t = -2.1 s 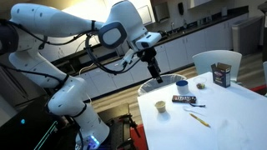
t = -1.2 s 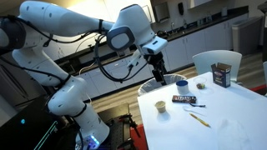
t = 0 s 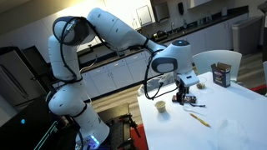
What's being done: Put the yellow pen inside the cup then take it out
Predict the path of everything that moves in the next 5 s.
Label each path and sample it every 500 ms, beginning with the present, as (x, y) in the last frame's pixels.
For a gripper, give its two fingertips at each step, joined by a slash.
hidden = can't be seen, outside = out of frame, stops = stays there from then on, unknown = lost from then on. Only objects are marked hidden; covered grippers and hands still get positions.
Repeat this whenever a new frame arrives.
yellow pen: (200, 120) (200, 120) (200, 120) (199, 120) (197, 118) (190, 109) (182, 101) (176, 97) (172, 93) (169, 94) (168, 96)
gripper: (182, 105)/(187, 94) (192, 119)/(199, 109) (197, 129)/(206, 120) (203, 126)/(208, 121) (202, 122)/(203, 121) (197, 114)/(198, 112) (185, 97)/(185, 95) (182, 96)/(182, 95) (177, 90)/(177, 89) (173, 91)/(173, 91) (171, 93)/(171, 93)

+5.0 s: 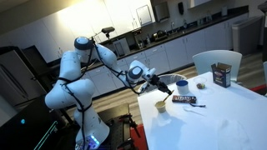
small beige cup: (161, 107) (161, 107) (161, 107) (161, 107) (164, 106) (166, 106) (166, 106) (166, 106) (167, 105) (168, 104) (170, 104)
gripper: (171, 93)/(171, 93) (170, 95)/(171, 94) (169, 96)/(169, 95) (170, 95)/(170, 94) (172, 91)/(171, 91) (170, 92)/(169, 92) (170, 94)/(170, 94) (172, 93)/(172, 93) (173, 90)/(173, 89) (172, 86)/(171, 85) (172, 86)/(172, 86)

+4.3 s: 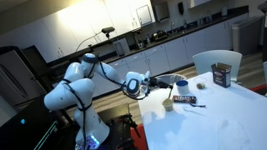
yellow pen: (171, 92) (171, 92) (172, 93) (172, 94) (174, 96) (175, 98) (175, 94) (174, 90) (174, 86) (177, 89) (183, 91)
small beige cup: (168, 105) (169, 104) (170, 103) (171, 102) (172, 102) (173, 102) (172, 102) stops
gripper: (172, 87)/(172, 86) (172, 86)/(171, 85) (173, 89)/(173, 88) (174, 89)/(174, 89) (177, 89)/(177, 89) (180, 94)/(179, 93) (178, 90)/(178, 89) (179, 87)/(178, 86) (175, 79)/(175, 79) (179, 84)/(179, 83) (186, 88)/(186, 86)

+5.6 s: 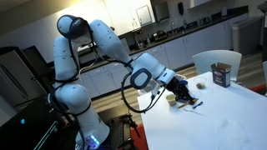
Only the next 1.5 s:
yellow pen: (188, 103) (184, 111) (180, 118) (176, 125)
gripper: (193, 103)/(193, 101) (182, 108)/(182, 106) (180, 124)/(180, 122) (184, 127)/(185, 121)

